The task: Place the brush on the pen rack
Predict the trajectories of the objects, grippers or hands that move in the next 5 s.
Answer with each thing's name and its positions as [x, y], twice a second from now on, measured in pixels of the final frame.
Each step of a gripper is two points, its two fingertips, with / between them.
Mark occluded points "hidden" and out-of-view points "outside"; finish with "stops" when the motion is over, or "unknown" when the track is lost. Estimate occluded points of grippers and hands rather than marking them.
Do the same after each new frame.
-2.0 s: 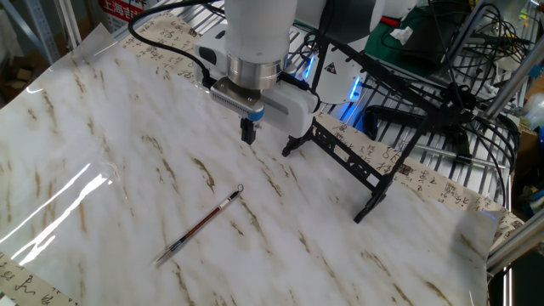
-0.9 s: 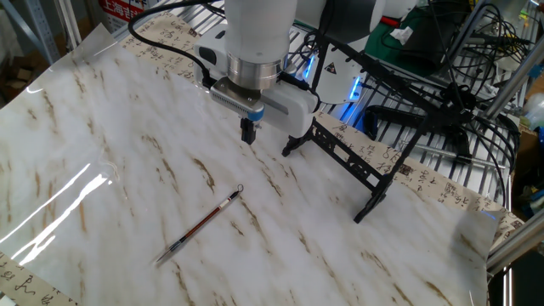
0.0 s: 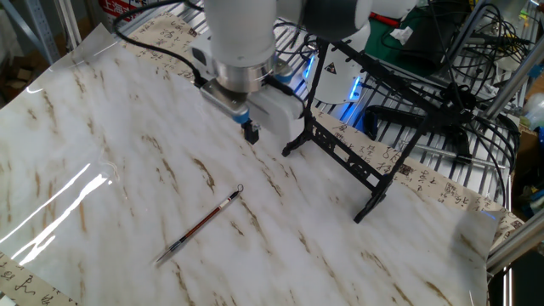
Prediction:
gripper: [253, 140]/[253, 140] [244, 149]/[244, 149] [239, 153]/[239, 153] [239, 153]/[239, 153] [240, 153]/[240, 153] [239, 154]/[239, 154] [239, 155]/[239, 155] [236, 159]/[236, 159] [232, 177]/[232, 177] [227, 196]/[227, 196] [219, 211]/[219, 211]

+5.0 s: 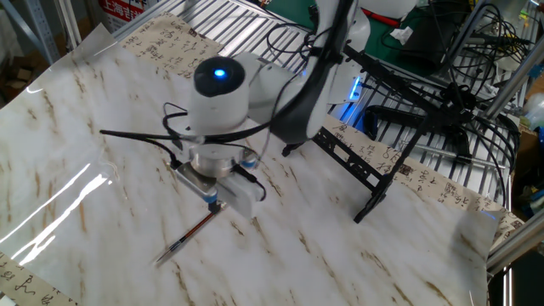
gripper: [219, 211]/[219, 211] [209, 211]/[209, 211] [207, 211]/[207, 211] [207, 213]/[207, 213] [206, 215]/[206, 215] [206, 214]/[206, 214] [207, 214]/[207, 214] [207, 214]/[207, 214] [207, 216]/[207, 216] [207, 220]/[207, 220] [206, 221]/[206, 221]

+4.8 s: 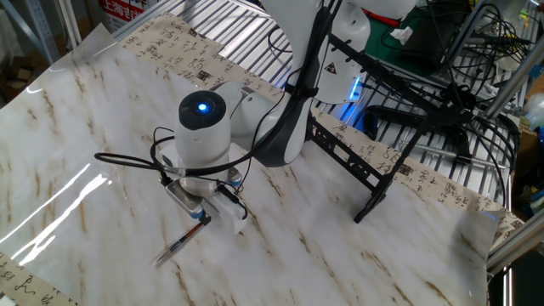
gripper: [207, 221]/[207, 221] [206, 222]/[206, 222] [206, 222]/[206, 222] [206, 222]/[206, 222] [192, 211]/[219, 234] stops

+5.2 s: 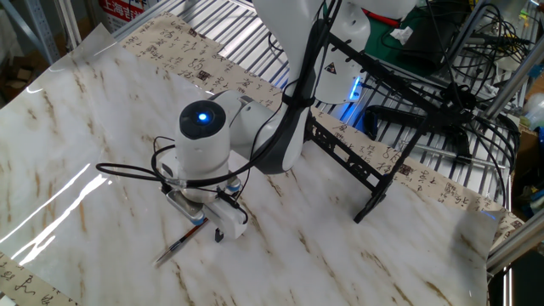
brown calligraphy brush: [199, 226] [199, 226] [199, 226] [200, 227] [201, 228] [202, 225] [205, 218] [214, 208] [224, 198] [235, 192] [241, 187]
gripper: [193, 215]/[220, 237] [193, 215]/[220, 238] [193, 215]/[220, 238] [193, 215]/[220, 238] [193, 215]/[220, 238] [206, 224]/[207, 225] [208, 216]/[209, 217] [218, 207]/[218, 207] [225, 199]/[226, 199] [239, 189]/[239, 190] [242, 184]/[243, 185]

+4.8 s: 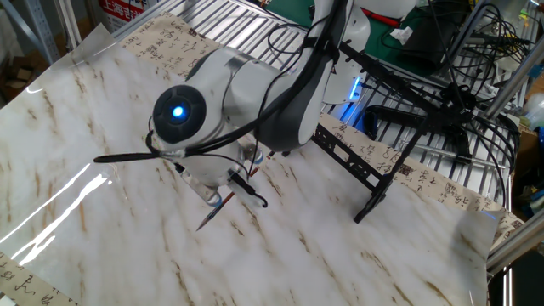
brown calligraphy brush: [238, 189] [245, 183] [252, 178] [259, 170] [259, 167] [259, 165] [258, 164] [258, 161] [258, 159] [258, 156] [259, 153]
gripper: [241, 186]/[241, 187] [248, 180]/[248, 181] [257, 173]/[258, 173] [263, 167]/[263, 167] [268, 159]/[268, 159] [266, 155]/[267, 156] [266, 152]/[267, 153] [265, 150]/[266, 150] stops

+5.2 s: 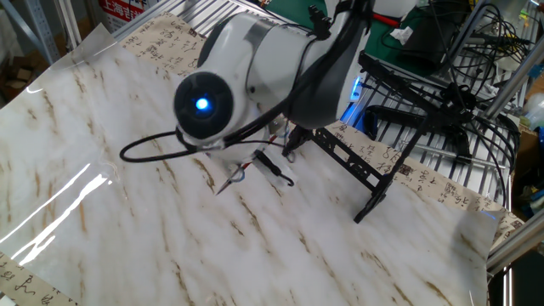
brown calligraphy brush: [259, 151] [258, 151] [258, 153] [266, 140] [274, 127] [281, 114] [284, 107] [288, 102] [292, 101] stops
gripper: [262, 150]/[262, 151] [259, 150]/[260, 150] [260, 149]/[261, 149] [266, 143]/[267, 144] [277, 126]/[278, 127] [283, 111]/[284, 112] [284, 105]/[285, 106] [289, 100]/[290, 101] [297, 99]/[297, 100] stops

